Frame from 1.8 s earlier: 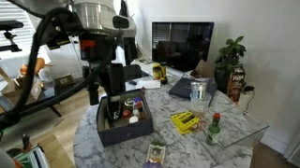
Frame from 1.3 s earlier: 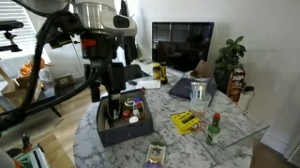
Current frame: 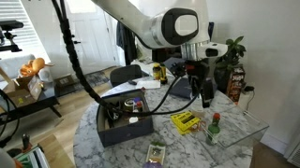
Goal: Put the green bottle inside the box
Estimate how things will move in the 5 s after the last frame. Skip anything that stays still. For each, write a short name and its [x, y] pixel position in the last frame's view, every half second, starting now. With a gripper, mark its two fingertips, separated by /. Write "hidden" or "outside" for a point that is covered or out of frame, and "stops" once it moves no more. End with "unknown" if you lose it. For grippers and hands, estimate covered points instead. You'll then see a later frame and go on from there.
green bottle with red cap: [213, 131] [213, 131] [213, 131] [213, 131] [213, 131] [213, 131] [214, 129] [218, 124] [222, 118] [220, 113] [189, 113]
gripper: [207, 107]/[196, 96] [208, 106]/[195, 95] [221, 117]/[204, 105] [220, 118]/[203, 105] [218, 123]/[203, 109] [218, 122]/[207, 112] [219, 123]/[210, 114] [218, 123]/[213, 119] [220, 120]/[215, 116] [231, 102]/[224, 98] [199, 102]/[191, 98]

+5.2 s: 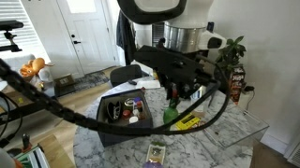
green bottle with red cap: [171, 113] [128, 109] [120, 107] [108, 104] [101, 102] [101, 100] [104, 98] [109, 99] [112, 105] [114, 105] [117, 106]
gripper: [177, 104]/[170, 100] [133, 99]/[125, 95] [129, 97]/[122, 94] [113, 91]/[105, 90] [105, 88]/[97, 88] [104, 89]/[96, 89] [105, 86]/[98, 88] [110, 87]/[104, 89] [112, 96]/[106, 98] [114, 95]/[108, 97] [117, 96]/[111, 99]

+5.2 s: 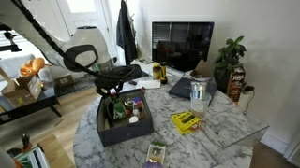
green bottle with red cap: [118, 107] [121, 111] [125, 112] [128, 112] [131, 112] stops
gripper: [118, 97]/[113, 100] [121, 104]/[116, 106] [124, 105]/[119, 108] [128, 104]/[123, 107] [131, 107]/[126, 109] [132, 107]/[127, 109] [129, 105]/[124, 107] [128, 104]/[123, 107] [129, 103]/[124, 106] stops

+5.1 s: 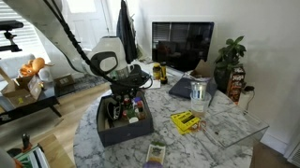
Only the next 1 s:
gripper: [131, 105]/[126, 107] [135, 101]/[122, 106] [131, 84]/[116, 91]

